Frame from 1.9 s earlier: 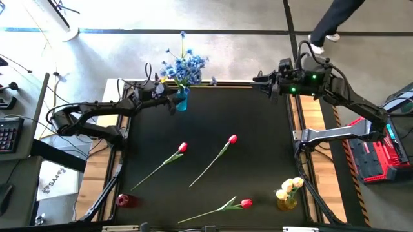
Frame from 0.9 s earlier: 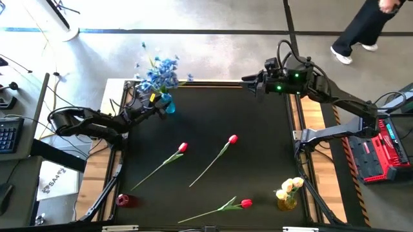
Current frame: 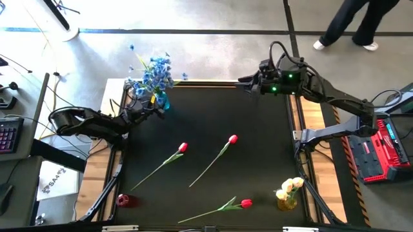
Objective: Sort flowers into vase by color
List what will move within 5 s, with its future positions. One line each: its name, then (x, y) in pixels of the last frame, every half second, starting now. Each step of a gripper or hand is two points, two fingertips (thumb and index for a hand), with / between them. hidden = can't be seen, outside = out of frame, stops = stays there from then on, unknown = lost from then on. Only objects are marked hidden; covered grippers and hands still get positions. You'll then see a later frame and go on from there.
blue vase with blue flowers: (156, 84) (160, 84) (167, 88) stops
left gripper: (167, 103)/(162, 97) (169, 104)/(164, 97) (173, 106)/(163, 95) (166, 108)/(157, 96) (160, 123)/(156, 114) (159, 143)/(160, 134) (160, 160)/(165, 151) (163, 175)/(169, 164) (163, 176)/(169, 163) (163, 178)/(168, 162) (161, 179)/(163, 162)
right gripper: (236, 84)/(237, 79) (241, 83)/(243, 77) (249, 81)/(252, 75) (249, 81)/(252, 75) (244, 97)/(247, 92) (240, 113)/(244, 109) (240, 120)/(244, 116) (242, 122)/(246, 118) (243, 126)/(246, 121) (244, 127)/(246, 122) (237, 131)/(239, 126)
hand on the left: outside (367, 10)/(368, 14) (317, 29)/(318, 34) (293, 36)/(295, 39) (253, 40)/(255, 44) (202, 25)/(200, 29) (173, 22)/(170, 26) (159, 30)/(158, 35) (178, 25)/(175, 30) (204, 14)/(199, 21) (224, 9)/(217, 18)
hand on the right: outside outside outside outside outside (239, 58)/(243, 61) (231, 53)/(235, 56) (218, 44)/(221, 47) (242, 44)/(245, 47) (260, 45)/(262, 51) (264, 46)/(267, 52)

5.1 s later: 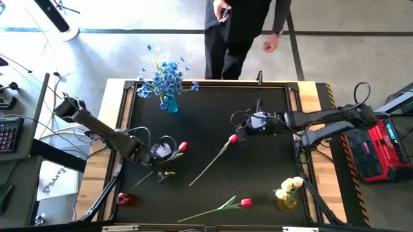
red tulip: (165, 162) (165, 162) (165, 161) (169, 158) (177, 146) (181, 139) (184, 137) (190, 136) stops
left gripper: (161, 179)/(162, 162) (161, 176)/(162, 162) (163, 167)/(164, 163) (168, 162)/(169, 158) (175, 150)/(176, 148) (180, 142)/(180, 140) (183, 140)/(183, 137) (190, 139)/(190, 136) (192, 140)/(192, 137) (190, 142)/(190, 135) (168, 155)/(172, 149)
right gripper: (236, 132)/(237, 126) (236, 136)/(236, 130) (234, 136)/(235, 130) (230, 134)/(231, 129) (222, 130)/(224, 126) (212, 137)/(213, 132) (204, 139)/(205, 132) (193, 135)/(195, 127) (191, 135)/(192, 131) stops
hand on the left: (227, 9)/(220, 18) (221, 9)/(214, 17) (212, 6)/(206, 13) (208, 11)/(202, 17) (212, 20)/(205, 26) (204, 39)/(198, 44) (215, 54)/(209, 59) (236, 46)/(229, 50) (261, 35)/(256, 41) (249, 30)/(243, 35) (229, 38)/(223, 43)
hand on the right: (264, 46)/(267, 52) (270, 34)/(274, 37) (262, 26)/(266, 30) (275, 20)/(279, 23) (285, 33)/(289, 36) (280, 40)/(284, 43) (284, 40)/(288, 44) (299, 24)/(303, 28) (312, 19)/(315, 24) (313, 19)/(316, 24) (297, 26)/(300, 30)

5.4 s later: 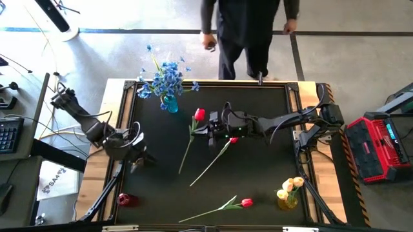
red tulip: (192, 136) (194, 141) (193, 140) (194, 142) (196, 149) (198, 157) (199, 162) stops
red glass vase: (128, 200) (128, 200) (128, 200) (128, 200) (128, 200) (128, 200) (128, 200) (129, 201) (129, 202) (137, 197) (143, 190)
left gripper: (151, 165)/(157, 160) (124, 191)/(134, 186) (120, 197)/(132, 193) (121, 202)/(134, 198) (119, 204)/(132, 200) (117, 206)/(131, 202) (117, 208)/(131, 203) (119, 207)/(132, 200) (122, 206)/(131, 199) (132, 200)/(139, 193) (139, 194)/(146, 186)
right gripper: (192, 134)/(192, 131) (194, 138)/(194, 135) (193, 139)/(194, 136) (194, 140)/(194, 137) (195, 140)/(196, 136) (197, 141)/(199, 134) (198, 142)/(201, 134) (198, 142)/(201, 134) (198, 142)/(201, 134) (198, 142)/(201, 134) (209, 151)/(212, 137)
hand on the left: (214, 44)/(208, 49) (210, 48)/(205, 54) (200, 48)/(194, 53) (210, 52)/(205, 58) (205, 50)/(200, 56) (200, 49)/(195, 55) (200, 46)/(194, 51) (203, 47)/(198, 52) (199, 47)/(194, 52) (206, 46)/(201, 52) (217, 44)/(211, 49)
hand on the right: (284, 31)/(288, 34) (274, 36)/(278, 40) (267, 41)/(270, 44) (270, 37)/(274, 40) (277, 37)/(281, 40) (284, 37)/(288, 40) (286, 36)/(290, 41) (276, 39)/(280, 43) (286, 40)/(289, 44) (275, 39)/(278, 44) (279, 34)/(282, 38)

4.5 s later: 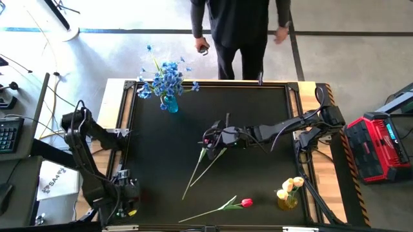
red tulip: (218, 156) (218, 156) (218, 156) (218, 155) (201, 150) (185, 144) (151, 148) (139, 160) (138, 162) stops
red glass vase: (137, 197) (143, 190) (144, 184) (146, 182) stops
left gripper: (132, 200)/(139, 193) (139, 194)/(146, 186) (139, 188)/(146, 180) (136, 185)/(143, 170) (132, 179)/(140, 161) (129, 174)/(137, 153) (128, 173)/(135, 151) (127, 169)/(134, 149) stops
right gripper: (198, 142)/(201, 134) (209, 151)/(212, 137) (222, 151)/(221, 141) (226, 148)/(225, 144) (203, 143)/(203, 140) (181, 139)/(181, 135) (146, 146)/(146, 143) (136, 158)/(136, 155) (136, 160)/(136, 156) (136, 161)/(136, 158) (137, 163)/(136, 157)
hand on the left: (206, 46)/(201, 52) (217, 44)/(211, 49) (243, 33)/(236, 38) (274, 43)/(268, 47) outside outside outside outside outside outside outside
hand on the right: (275, 39)/(278, 44) (279, 34)/(282, 38) (299, 21)/(302, 25) outside outside (390, 34)/(394, 39) outside outside outside outside outside

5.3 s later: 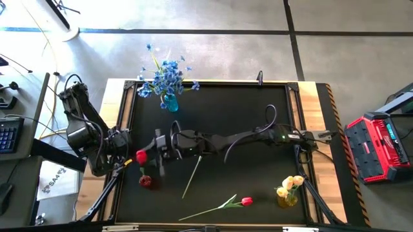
red tulip: (199, 162) (199, 162) (199, 162) (198, 162) (198, 162) (181, 149) (167, 150) (153, 152) (149, 157) (145, 161) (142, 163)
left gripper: (127, 169)/(134, 148) (129, 163)/(134, 144) (141, 147)/(133, 132) (141, 150)/(137, 133) (137, 148)/(134, 130) (136, 143)/(135, 127) (139, 142)/(137, 126) (141, 140)/(139, 125) (143, 140)/(140, 125) stops
right gripper: (139, 164)/(137, 154) (147, 133)/(154, 123) (188, 148)/(190, 134) (199, 148)/(201, 137) (200, 145)/(201, 142) (180, 139)/(181, 135) (164, 144)/(164, 141) (148, 150)/(148, 147) (144, 154)/(144, 151) (140, 158)/(140, 155) (138, 161)/(138, 157)

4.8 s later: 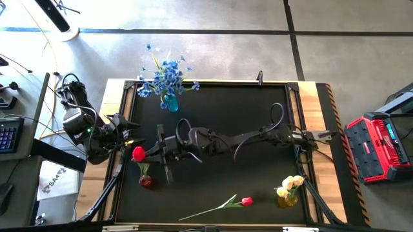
red tulip: (142, 164) (143, 163) (144, 162) (144, 165) (143, 173) (143, 177) stops
right gripper: (138, 160)/(138, 157) (139, 163)/(139, 156) (140, 165)/(140, 154) (140, 169)/(141, 155) (142, 173)/(143, 159) (144, 175)/(146, 163) (172, 179)/(183, 178) (204, 209)/(206, 198) (211, 212)/(211, 202) (212, 208)/(212, 202) (212, 206)/(212, 202)

